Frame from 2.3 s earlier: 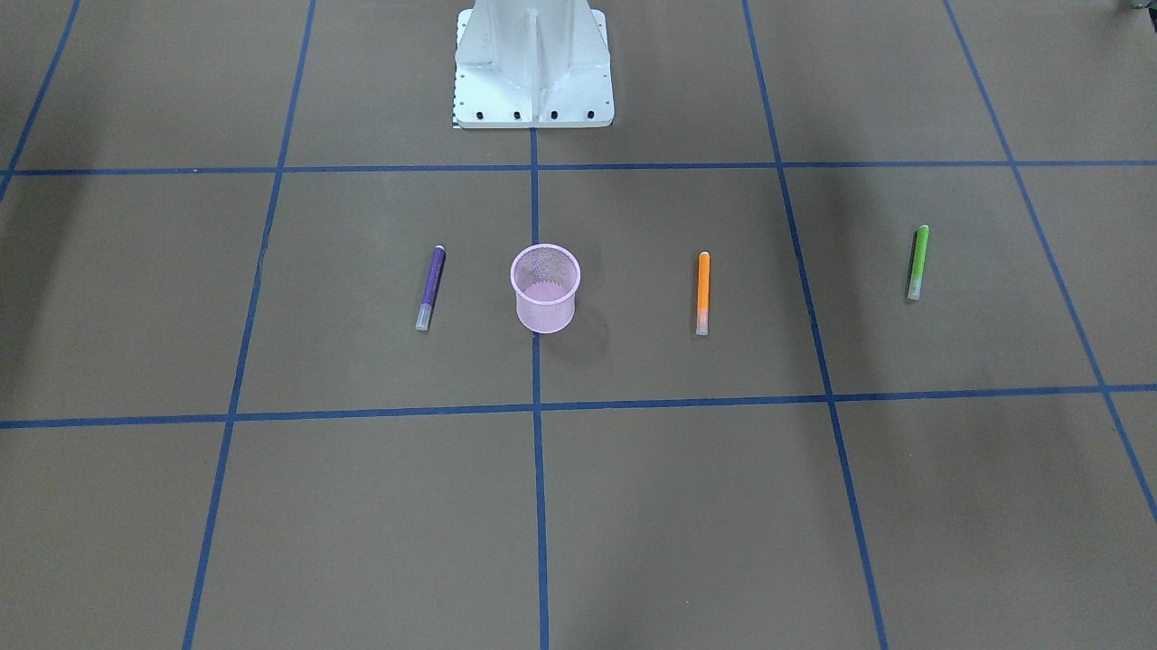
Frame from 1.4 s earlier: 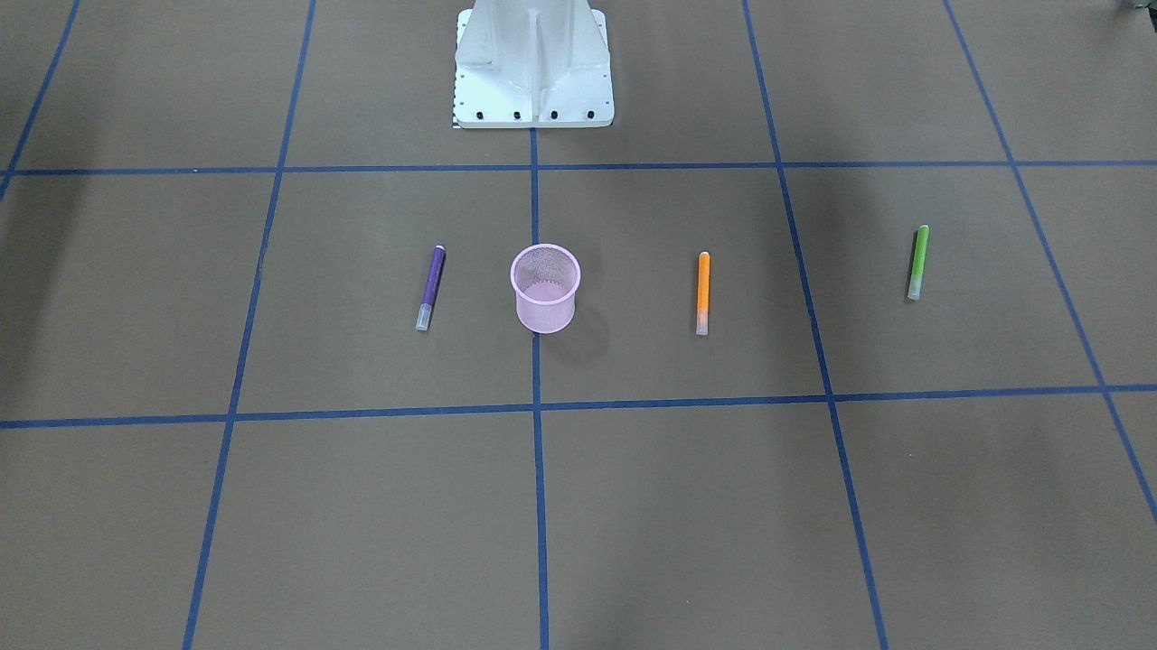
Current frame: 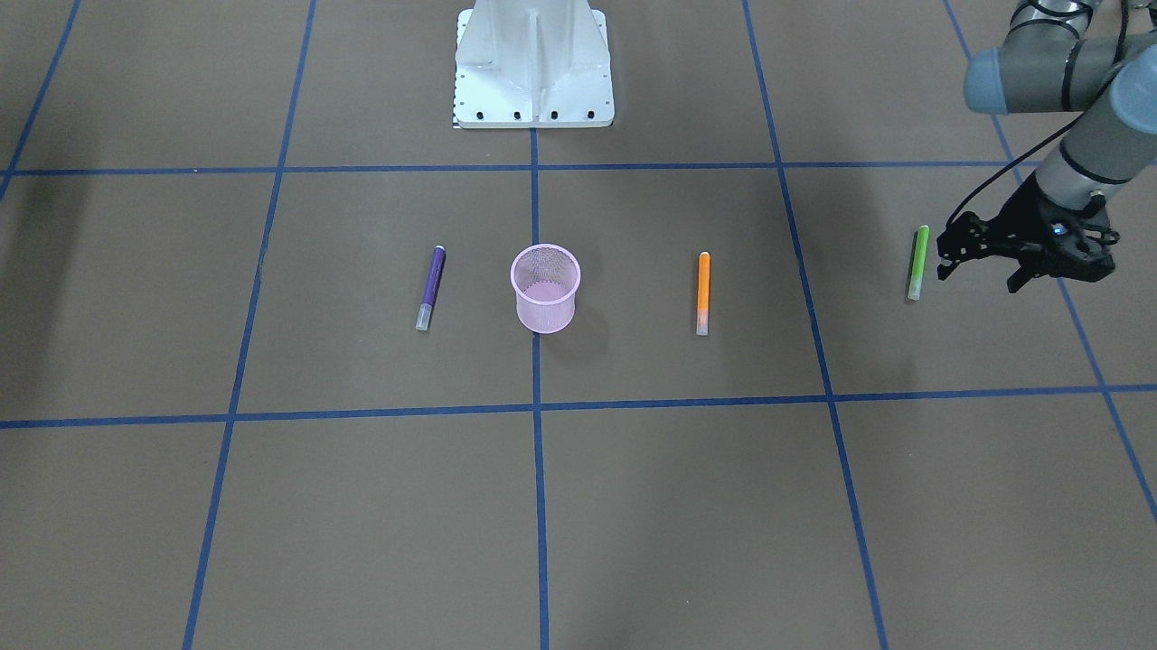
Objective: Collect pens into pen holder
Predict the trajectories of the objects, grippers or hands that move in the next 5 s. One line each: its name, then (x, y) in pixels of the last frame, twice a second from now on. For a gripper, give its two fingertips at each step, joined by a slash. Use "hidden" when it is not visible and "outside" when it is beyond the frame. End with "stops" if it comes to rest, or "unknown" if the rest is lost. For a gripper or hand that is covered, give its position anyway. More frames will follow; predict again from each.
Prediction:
green pen: (918, 262) (918, 262) (918, 262) (918, 262) (918, 262) (919, 262) (923, 265) (921, 264) (917, 262) (873, 284) (820, 311)
robot's left gripper: (1006, 289)/(941, 277) (969, 304)/(909, 291) (956, 300)/(899, 286) (955, 287)/(901, 273) (944, 284)/(898, 272) (937, 284)/(901, 274) (929, 280)/(907, 274) (928, 269)/(917, 266) (917, 269)/(906, 265) (896, 312)/(884, 308) (832, 346)/(818, 342)

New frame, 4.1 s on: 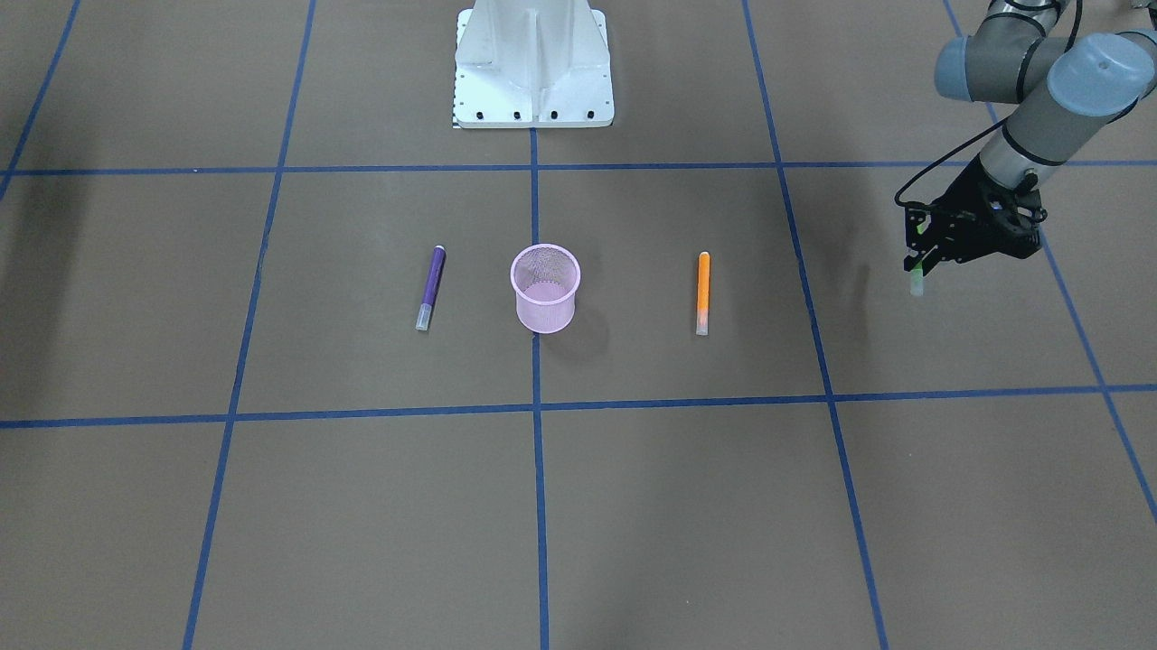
green pen: (917, 262) (864, 289) (811, 316) (767, 336) (750, 338) (739, 339) (739, 338) (739, 338) (739, 338) (731, 336) (715, 332)
robot's left gripper: (916, 273)/(905, 270) (887, 321)/(875, 317) (819, 348)/(804, 343) (765, 356)/(749, 349) (746, 356)/(730, 350) stops

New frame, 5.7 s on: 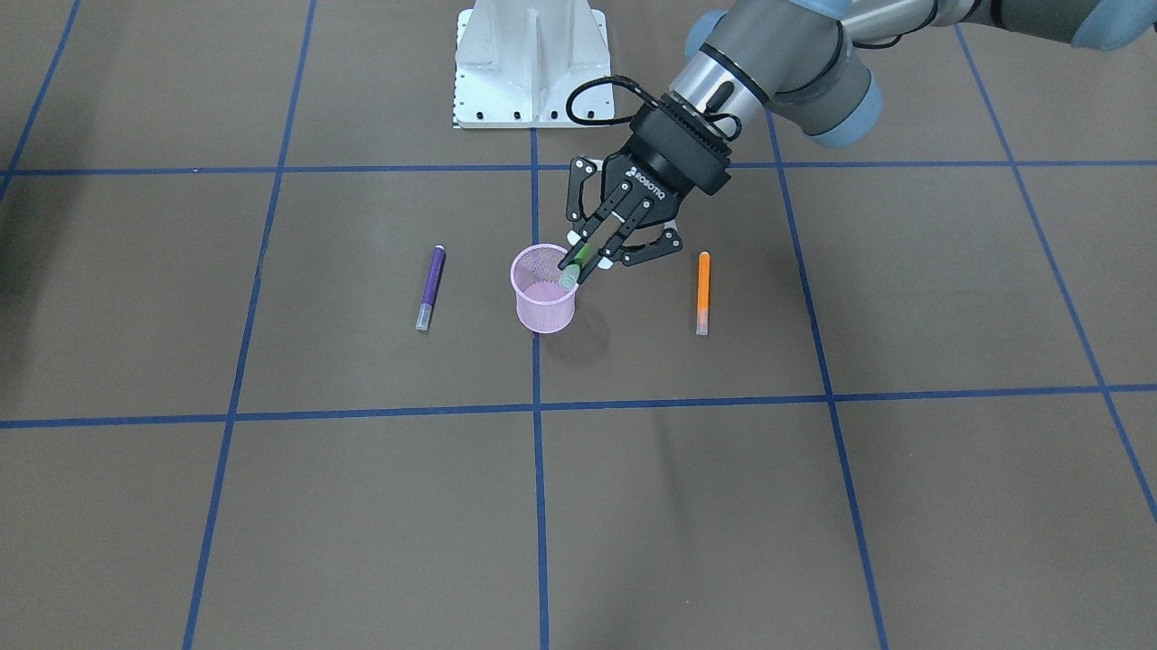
green pen: (577, 264) (561, 270) (546, 275) (539, 276) (539, 272) (540, 277) (543, 287) stops
yellow pen: hidden hidden hidden hidden hidden hidden hidden hidden hidden (233, 343) (282, 326)
robot's left gripper: (578, 284)/(565, 274) (534, 295)/(523, 285) (529, 298)/(518, 289) (538, 289)/(528, 280) (535, 284)/(525, 275) (532, 285)/(515, 270) (552, 287)/(498, 243) (637, 290)/(572, 251) (713, 292)/(644, 269) (740, 307)/(675, 298) (738, 311)/(681, 305)
robot's right gripper: outside outside outside outside outside outside outside outside (74, 373)/(57, 382) (204, 359)/(188, 368) (292, 339)/(277, 348)

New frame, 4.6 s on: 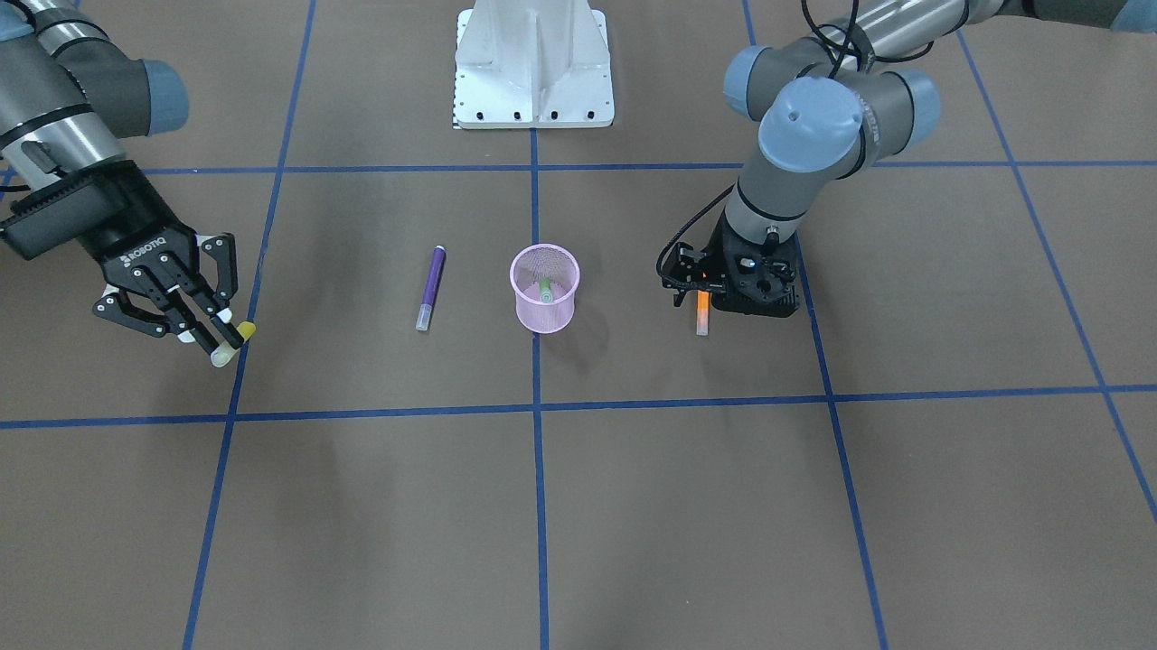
yellow pen: (233, 343) (301, 320) (368, 297) (432, 279) (485, 278) (538, 277) (550, 277) (552, 278) stops
robot's left gripper: (742, 310)/(678, 303) (735, 310)/(680, 304) (725, 307)/(680, 302) (723, 305)/(682, 301) (723, 305)/(682, 301) (723, 306)/(682, 302) (720, 308)/(684, 305) (711, 307)/(696, 306) (707, 304)/(697, 303) (715, 300)/(704, 299) (723, 304)/(712, 304)
robot's right gripper: (227, 354)/(211, 362) (313, 332)/(299, 341) (377, 308)/(363, 317) (446, 278)/(434, 288) (513, 259)/(501, 268) (557, 275)/(544, 284) (564, 281)/(551, 290) (565, 282)/(552, 290) (566, 281)/(554, 289) (574, 279)/(562, 286) (575, 282)/(563, 289)

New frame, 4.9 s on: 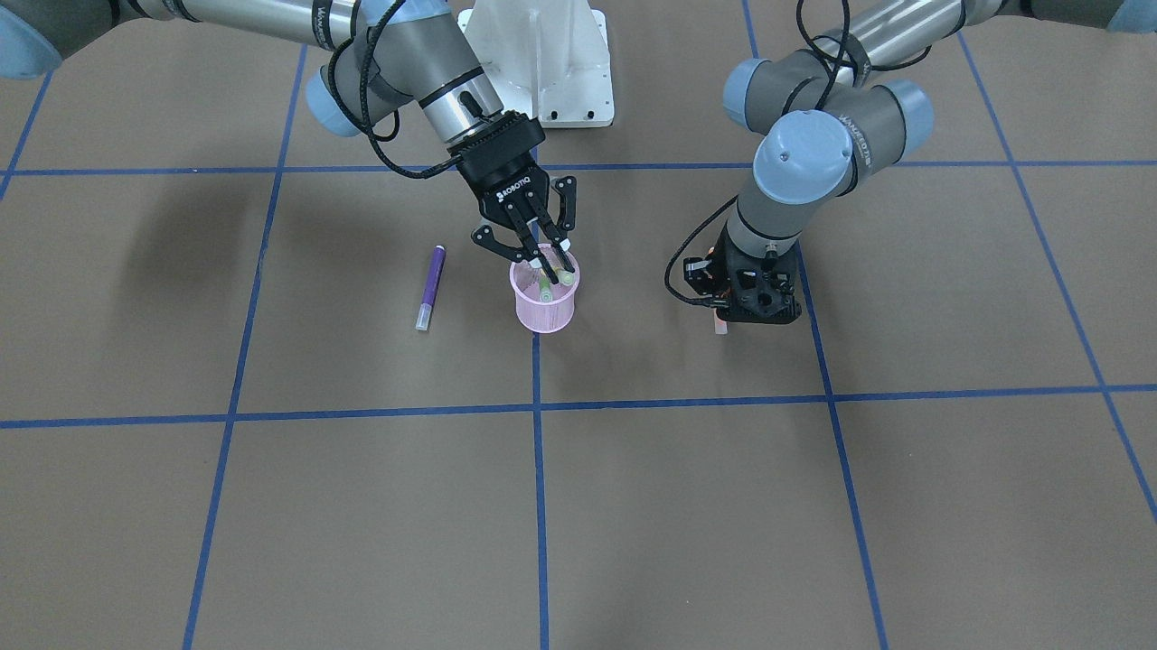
orange pen: (720, 296) (721, 297) (725, 302) (734, 312) (742, 319) (722, 321) (699, 323) (689, 323) stops
robot's left gripper: (723, 304)/(712, 303) (724, 305)/(713, 305) (727, 308)/(716, 308) (741, 323)/(729, 323) (751, 332)/(738, 331) (734, 335)/(720, 333) (703, 333)/(689, 330) (694, 333)/(680, 329) stops
robot's right gripper: (576, 280)/(564, 287) (578, 282)/(564, 290) (598, 261)/(545, 293) (574, 254)/(506, 291) (480, 284)/(404, 303) (430, 300)/(357, 293) (419, 316)/(352, 300) (442, 320)/(378, 310) (448, 324)/(391, 317) (449, 324)/(399, 318) (445, 325)/(404, 320)

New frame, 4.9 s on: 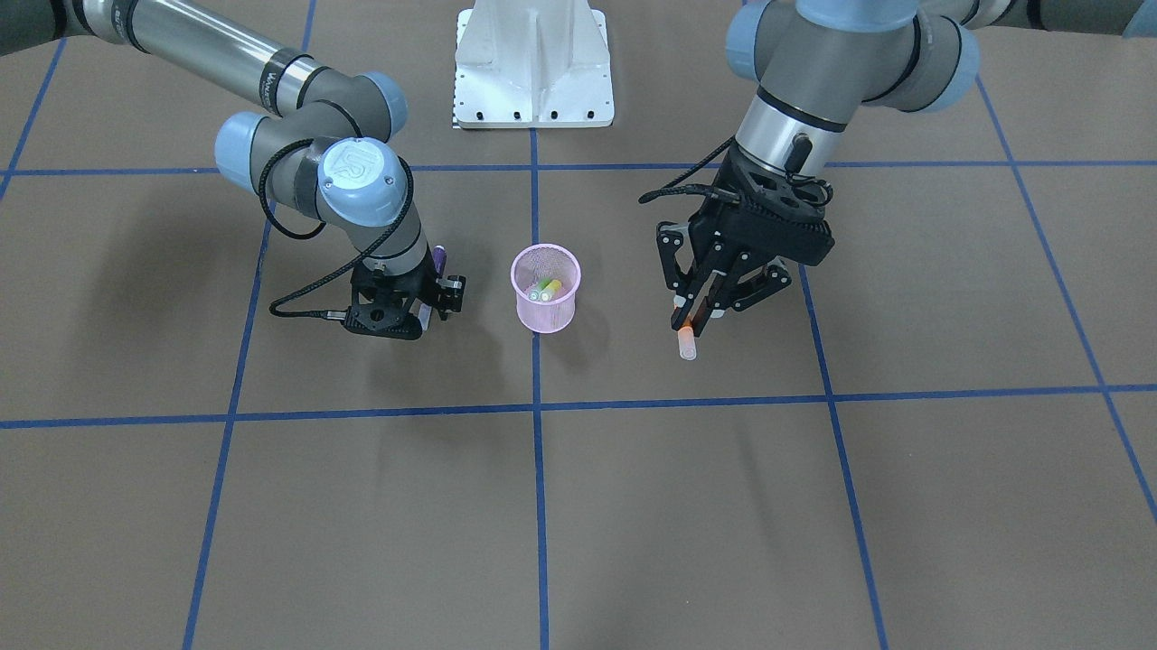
orange pen: (687, 323) (688, 325) (690, 326) (670, 319) (631, 304) (593, 290) (571, 284) (561, 280) (554, 276) stops
purple pen: (430, 287) (430, 287) (430, 287) (424, 291) (413, 297) (402, 304) stops
robot's left gripper: (691, 333)/(677, 328) (692, 333)/(678, 329) (695, 335)/(681, 331) (695, 336)/(681, 332) (673, 327)/(659, 321) (599, 297)/(586, 288) (566, 307)/(555, 298) (555, 291)/(545, 282) (548, 285)/(539, 277) (543, 283)/(533, 276) (546, 284)/(524, 267)
robot's right gripper: (446, 325)/(403, 319) (443, 324)/(408, 320) (442, 322)/(415, 319) (433, 322)/(421, 320) (413, 331)/(401, 330) (400, 340)/(387, 338) (401, 338)/(388, 337) (399, 340)/(385, 339) stops

